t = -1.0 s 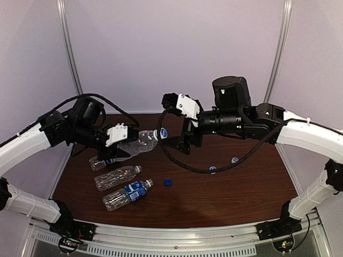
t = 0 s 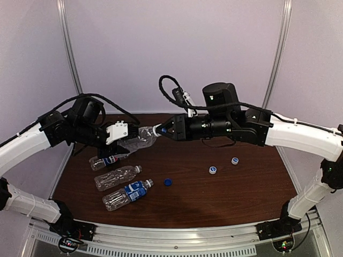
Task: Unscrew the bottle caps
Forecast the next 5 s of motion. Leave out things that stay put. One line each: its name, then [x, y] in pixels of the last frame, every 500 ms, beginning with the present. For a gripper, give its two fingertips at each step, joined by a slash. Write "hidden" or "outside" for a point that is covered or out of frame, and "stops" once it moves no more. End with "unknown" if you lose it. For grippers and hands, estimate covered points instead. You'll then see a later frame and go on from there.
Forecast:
clear unlabeled plastic bottle: [133, 142] [134, 145] [134, 148] [135, 147] [121, 136] [102, 135] [100, 142] [103, 146] stops
white bottle cap with blue top: [160, 130] [161, 134] [161, 139] [164, 136] [191, 130] hidden hidden hidden hidden [202, 182] [202, 182]
robot's left gripper: [128, 142]/[129, 152] [129, 145]/[129, 154] [130, 148]/[129, 158] [129, 148]/[129, 157] [121, 145]/[121, 153] [91, 134]/[93, 140] [90, 142]/[92, 149] [96, 145]/[99, 154] [96, 145]/[100, 154] [97, 144]/[101, 154] [99, 137]/[102, 147]
robot's right gripper: [158, 130]/[162, 130] [159, 139]/[162, 133] [162, 145]/[161, 135] [170, 140]/[168, 130] [187, 118]/[191, 111] [206, 147]/[211, 145] [200, 175]/[205, 172] [201, 183]/[206, 180] [199, 185]/[205, 181] [196, 187]/[206, 180] [194, 179]/[205, 172]

